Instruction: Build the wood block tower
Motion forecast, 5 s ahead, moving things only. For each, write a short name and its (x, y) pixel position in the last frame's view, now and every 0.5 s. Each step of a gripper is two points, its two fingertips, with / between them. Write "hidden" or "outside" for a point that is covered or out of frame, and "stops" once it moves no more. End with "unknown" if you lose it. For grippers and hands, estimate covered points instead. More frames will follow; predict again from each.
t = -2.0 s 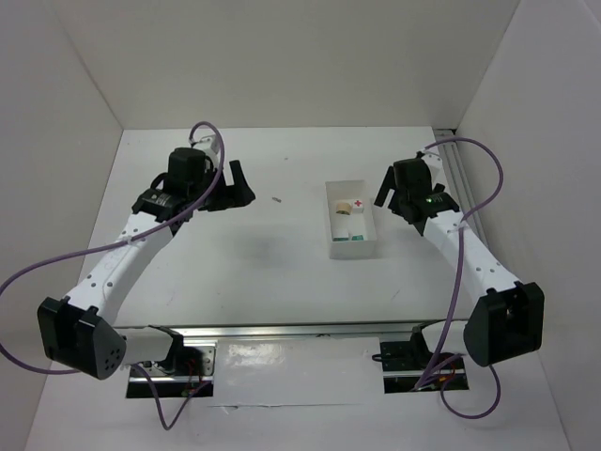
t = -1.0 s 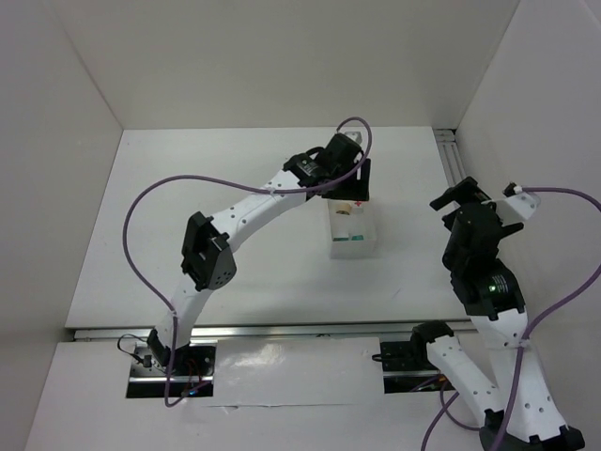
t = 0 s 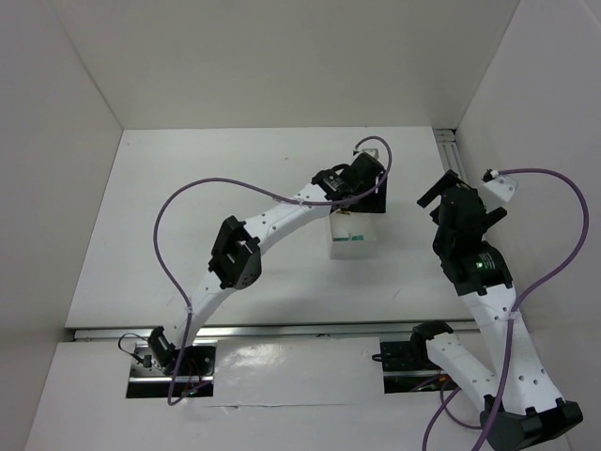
white plastic bin: (350, 219) (350, 219) (347, 217) (352, 214) (358, 205) (358, 213) (365, 204) (373, 200) (376, 195) (385, 192) (295, 187)
teal cube block: (341, 239) (340, 237) (333, 229) hidden hidden hidden hidden hidden (327, 217) stops
green cube block: (357, 238) (355, 237) (347, 231) hidden hidden hidden hidden hidden (345, 219) stops
white block with teal face: (342, 232) (341, 231) (336, 223) hidden hidden hidden hidden hidden (335, 209) stops
tan wood block: (344, 208) hidden hidden hidden hidden hidden hidden hidden hidden (352, 192) (352, 192)
robot's left gripper: (358, 208)/(383, 209) (360, 212)/(378, 213) (368, 213)/(372, 213) (372, 208)/(373, 208) (353, 186)/(353, 185) (352, 196)/(352, 195) (357, 186)/(357, 185) (363, 182)/(363, 182) (367, 179)/(367, 179) (380, 182)/(380, 181) (280, 135)/(281, 135)
robot's right gripper: (437, 189)/(467, 211) (434, 189)/(464, 211) (433, 188)/(463, 210) (432, 188)/(463, 210) (433, 188)/(463, 210) (432, 188)/(462, 210) (430, 187)/(460, 208) (429, 186)/(460, 207) (429, 184)/(459, 206) (429, 184)/(459, 206) (414, 186)/(445, 203)

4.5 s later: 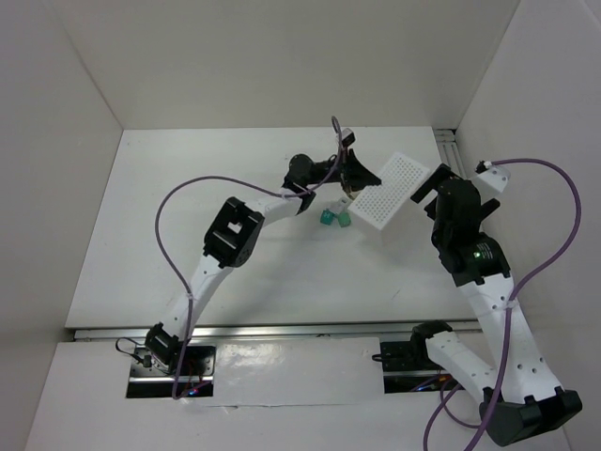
white plastic bin: (389, 192) (298, 187) (208, 183) (171, 177) (166, 176) stops
green cube block: (345, 219) (345, 219) (345, 219) (345, 219) (345, 219) (345, 219) (345, 219) (343, 220) (340, 221) (335, 220) (332, 221)
robot's left gripper: (380, 182)/(380, 181) (280, 135)/(281, 135) (209, 166)/(210, 166) (184, 164)/(185, 164) (180, 145)/(209, 142) (251, 191)/(280, 193) (253, 214)/(280, 216) (244, 208)/(273, 210) (243, 210)/(273, 213) stops
robot's right gripper: (429, 184)/(459, 206) (414, 186)/(445, 203) (376, 205)/(405, 215) (371, 203)/(400, 213) (362, 197)/(391, 206) (334, 206)/(362, 209) (327, 209)/(354, 214) (325, 212)/(352, 217) (316, 217)/(343, 223) (311, 211)/(338, 217) (312, 213)/(338, 218)

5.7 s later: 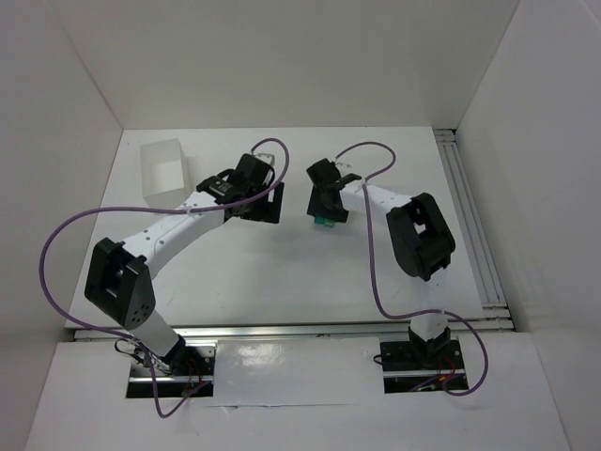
teal cube block: (319, 218) (309, 226) (306, 231) stops
green cube block: (330, 221) (320, 228) (316, 232) stops
robot's left gripper: (247, 213)/(276, 217) (239, 215)/(268, 217) (231, 219)/(259, 218) (234, 222)/(261, 220) (235, 222)/(261, 221) (235, 222)/(262, 221) (235, 222)/(262, 221) (229, 220)/(258, 219) (220, 215)/(249, 212) stops
robot's right gripper: (316, 215)/(335, 219) (304, 225)/(324, 226) (301, 234)/(325, 234) (299, 236)/(323, 236) (301, 234)/(322, 234) (301, 234)/(322, 234) (296, 233)/(324, 231) (310, 205)/(338, 205) (335, 204)/(356, 210) (337, 203)/(354, 208) (344, 203)/(358, 208)

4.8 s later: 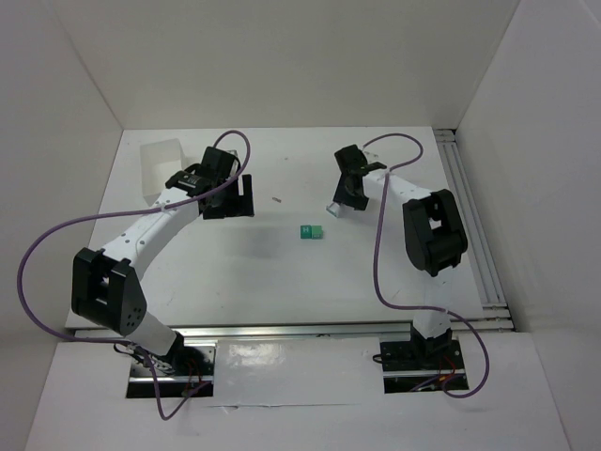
white block with teal face: (334, 210) (336, 210) (333, 210) hidden (307, 185) (295, 180) (286, 183) (282, 184) (283, 185) (280, 189) (275, 194)
robot's left gripper: (223, 216)/(251, 213) (224, 218)/(252, 215) (222, 219)/(251, 216) (221, 222)/(249, 220) (233, 205)/(256, 197) (267, 200)/(271, 188) (280, 204)/(278, 186) (281, 200)/(279, 185) (280, 198)/(276, 182) (280, 196)/(277, 182) (280, 193)/(278, 184)
robot's right gripper: (342, 203)/(356, 207) (330, 202)/(352, 207) (324, 208)/(345, 209) (327, 211)/(341, 211) (319, 201)/(327, 202) (295, 183)/(300, 183) (286, 187)/(289, 188) (284, 188)/(287, 188) (286, 187)/(290, 188) (281, 191)/(284, 192) (276, 195)/(280, 196)

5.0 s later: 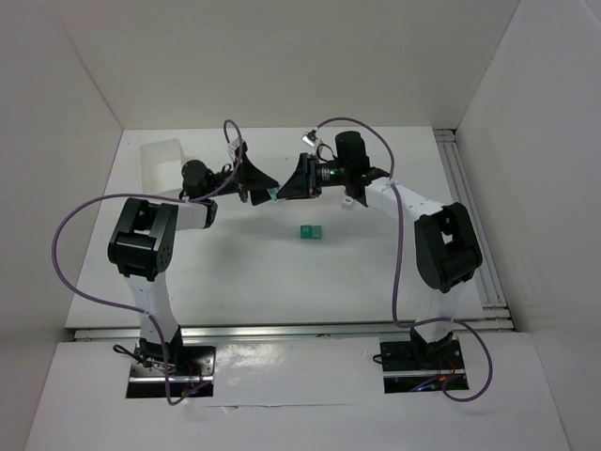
white block with teal face: (275, 194) (276, 194) (275, 160) (271, 187) (264, 201) (265, 217) (268, 225) stops
robot's left gripper: (281, 194)/(278, 183) (280, 191)/(278, 185) (272, 159)/(278, 155) (268, 203)/(278, 198) (259, 200)/(271, 199) (256, 218)/(267, 222) (263, 226)/(273, 231) (260, 219)/(282, 229) (252, 196)/(280, 203) (174, 186)/(202, 172) (177, 193)/(205, 179)
robot's right gripper: (277, 195)/(280, 197) (275, 193)/(282, 196) (309, 183)/(325, 190) (345, 185)/(370, 192) (349, 189)/(374, 197) (347, 190)/(372, 198) (343, 193)/(368, 200) (342, 194)/(368, 201) (330, 199)/(357, 204) (258, 218)/(283, 207) (257, 232)/(279, 219)

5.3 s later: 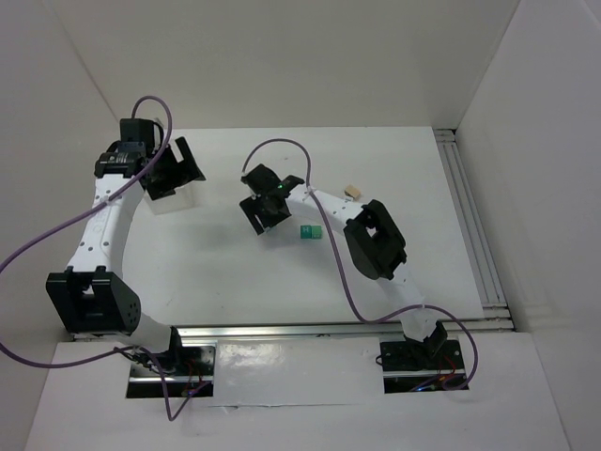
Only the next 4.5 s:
white block with teal face: (269, 226) (269, 226) (270, 224) (271, 222) (312, 215) (312, 220) (313, 224) stops
robot's right gripper: (259, 232)/(277, 221) (260, 230)/(273, 221) (262, 229)/(274, 222) (283, 195)/(299, 195) (305, 211)/(321, 213) (306, 219)/(321, 221) (306, 222)/(321, 222) stops

